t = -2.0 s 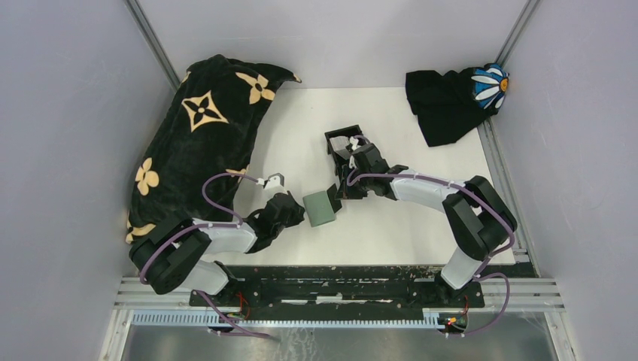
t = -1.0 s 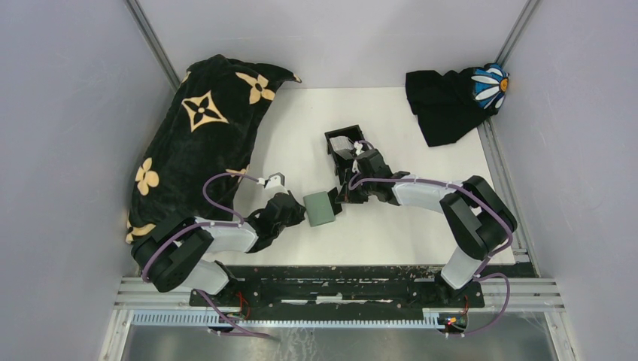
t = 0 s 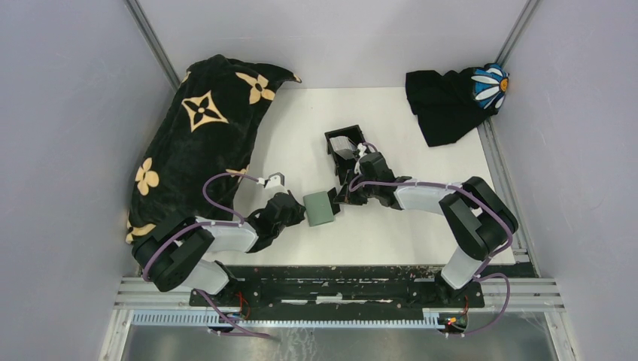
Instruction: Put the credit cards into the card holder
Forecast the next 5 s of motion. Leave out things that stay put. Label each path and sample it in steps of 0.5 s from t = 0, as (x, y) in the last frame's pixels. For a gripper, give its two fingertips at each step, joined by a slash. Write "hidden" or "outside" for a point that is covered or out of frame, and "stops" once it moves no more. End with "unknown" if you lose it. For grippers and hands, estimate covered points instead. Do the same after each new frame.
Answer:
green card holder with blue lining: (319, 208) (319, 208) (319, 208) (319, 207) (321, 208) (323, 208) (324, 208) (325, 208) (326, 208) (332, 209) (335, 210)
robot's left gripper: (303, 208)/(303, 208) (303, 208)/(303, 208) (304, 208)/(304, 208) (305, 208)/(305, 208) (307, 208)/(307, 208) (307, 208)/(307, 208) (308, 208)/(308, 208) (308, 207)/(308, 207) (310, 207)/(310, 207) (318, 207)/(318, 207) (325, 208)/(325, 208)

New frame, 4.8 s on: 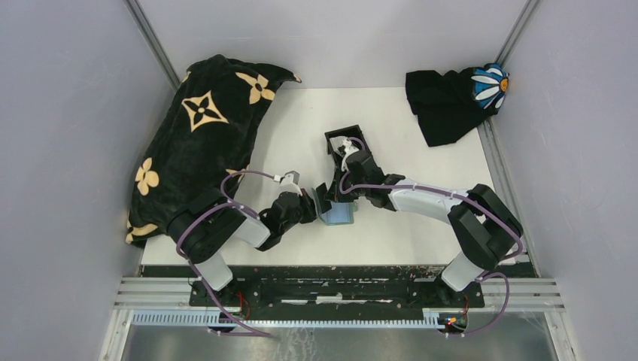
green card holder with blue lining: (334, 209) (337, 210) (323, 218) stops
black credit card: (323, 197) (327, 201) (322, 208) (323, 209) (324, 209) (325, 209) (326, 210) stops
robot's left gripper: (324, 207)/(324, 207) (324, 210)/(324, 210) (301, 221)/(301, 221) (298, 213)/(298, 213) (308, 215)/(308, 215) (307, 222)/(307, 222) stops
robot's right gripper: (325, 197)/(325, 197) (329, 201)/(329, 201) (323, 205)/(323, 205) (323, 205)/(323, 205) (324, 205)/(324, 205) (324, 205)/(324, 205) (328, 207)/(328, 207) (331, 208)/(331, 208) (330, 209)/(330, 209) stops

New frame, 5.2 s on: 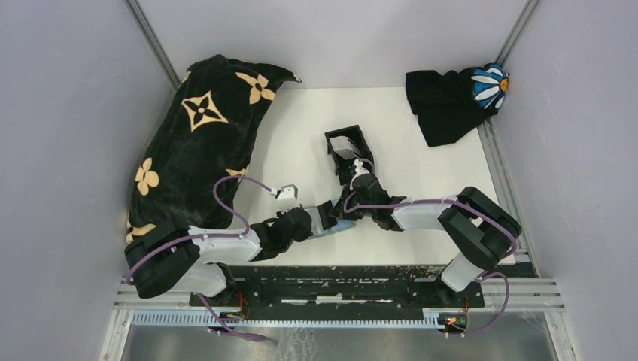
black credit card: (327, 214) (323, 216) (325, 217) (330, 218) (333, 216) (332, 212) (330, 215) (332, 215) (333, 213) (344, 207) (356, 206)
robot's left gripper: (309, 223)/(309, 223) (309, 223)/(309, 223) (309, 223)/(309, 223) (304, 224)/(307, 224) (313, 218)/(317, 217) (320, 219)/(325, 218) (320, 213)/(325, 213) (324, 220)/(328, 219) stops
robot's right gripper: (330, 214)/(330, 214) (329, 214)/(329, 214) (325, 216)/(325, 216) (333, 216)/(333, 216) (334, 214)/(334, 214) (333, 209)/(333, 209) (333, 214)/(333, 214) (333, 214)/(333, 214) (335, 211)/(335, 211) (345, 203)/(345, 203) (359, 205)/(359, 205)

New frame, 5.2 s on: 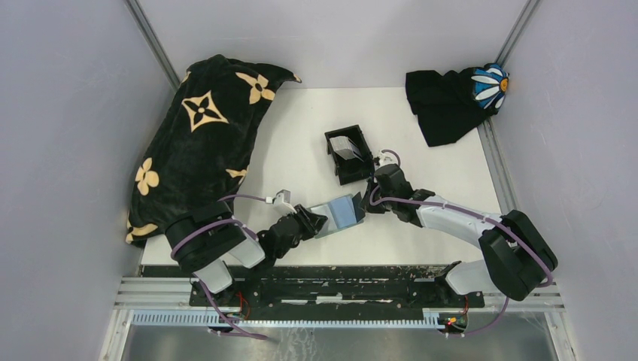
black credit card: (359, 206) (358, 206) (357, 206) (354, 205) (347, 208) (339, 212) (333, 214) (334, 212) (334, 211) (332, 212) (330, 213)
robot's left gripper: (322, 218)/(326, 217) (322, 218)/(326, 217) (322, 218)/(326, 217) (322, 218)/(326, 217) (321, 219)/(325, 217) (313, 219)/(316, 218) (305, 217)/(308, 216) (314, 216)/(317, 215) (314, 218)/(317, 218) (312, 220)/(314, 219) (309, 221)/(311, 221)
robot's right gripper: (360, 204)/(360, 204) (361, 205)/(361, 205) (359, 203)/(359, 203) (355, 204)/(355, 204) (346, 202)/(346, 202) (337, 213)/(337, 213) (335, 212)/(335, 212) stops

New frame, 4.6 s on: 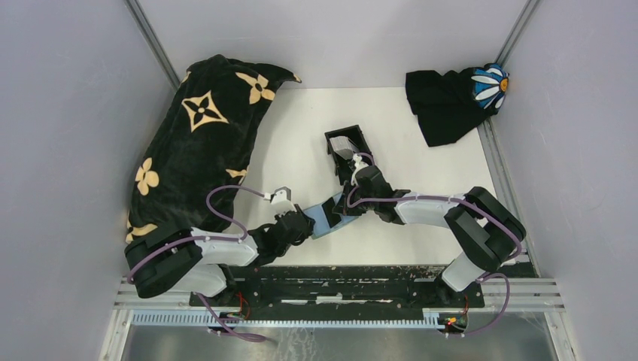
black credit card: (331, 212) (329, 213) (328, 213) (326, 212) (323, 211) (321, 214) (320, 217) (317, 219) stops
robot's right gripper: (334, 210)/(334, 210) (332, 211)/(332, 211) (331, 212)/(331, 212) (329, 212)/(329, 212) (326, 211)/(326, 211) (324, 216)/(324, 216) (323, 217)/(323, 217) (319, 219)/(322, 219) (318, 224)/(327, 222) stops

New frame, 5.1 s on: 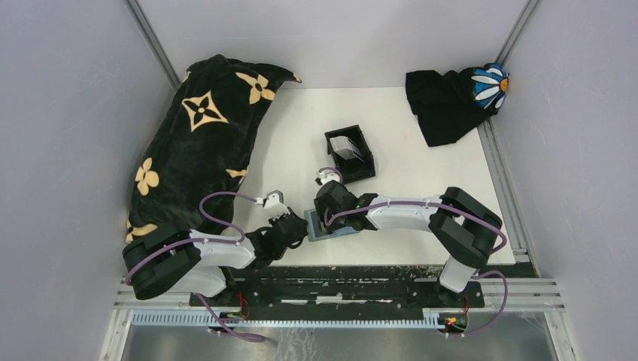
robot's left gripper: (306, 222)/(306, 222) (306, 222)/(306, 222) (304, 224)/(304, 224) (299, 224)/(299, 224) (298, 213)/(301, 212) (308, 194)/(318, 192) (302, 190)/(320, 186) stops
robot's right gripper: (320, 226)/(329, 223) (317, 227)/(327, 223) (316, 230)/(326, 225) (312, 228)/(325, 221) (311, 208)/(328, 199) (336, 157)/(352, 152) (347, 150)/(362, 145) (347, 154)/(357, 152) (348, 154)/(354, 153) (349, 152)/(352, 152) (352, 147)/(353, 147)

